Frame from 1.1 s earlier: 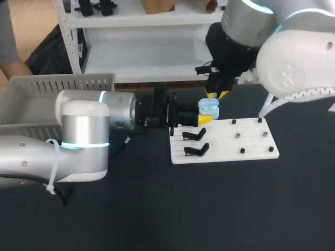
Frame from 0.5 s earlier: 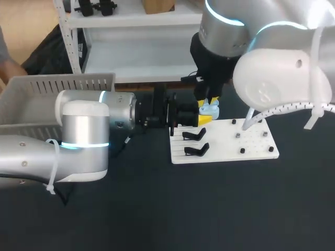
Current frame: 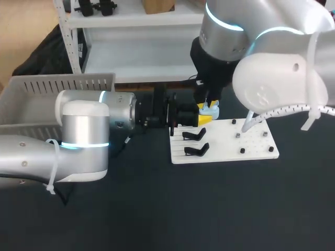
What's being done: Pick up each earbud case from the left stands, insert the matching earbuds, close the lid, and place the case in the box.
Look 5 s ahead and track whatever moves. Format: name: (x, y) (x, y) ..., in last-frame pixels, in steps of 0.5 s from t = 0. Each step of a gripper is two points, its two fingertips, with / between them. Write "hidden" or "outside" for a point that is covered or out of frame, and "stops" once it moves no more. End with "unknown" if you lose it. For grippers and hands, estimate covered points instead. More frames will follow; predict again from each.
robot's right gripper: (203, 106)/(208, 105) (203, 106)/(209, 104) (204, 107)/(210, 105) (204, 106)/(210, 105) (203, 106)/(209, 105) (203, 108)/(209, 106) (194, 106)/(213, 101) (205, 90)/(237, 85) (213, 89)/(244, 86) (213, 100)/(244, 96) (214, 99)/(246, 95)

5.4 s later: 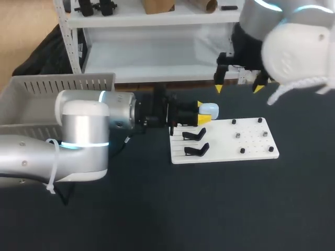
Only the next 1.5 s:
light blue earbud case: (208, 111) (182, 101) (150, 89) (109, 86)
robot's left gripper: (211, 110)/(211, 116) (184, 98)/(184, 105) (152, 87)/(153, 94) (105, 84)/(109, 90)
robot's right gripper: (221, 90)/(254, 90) (232, 93)/(264, 97) stops

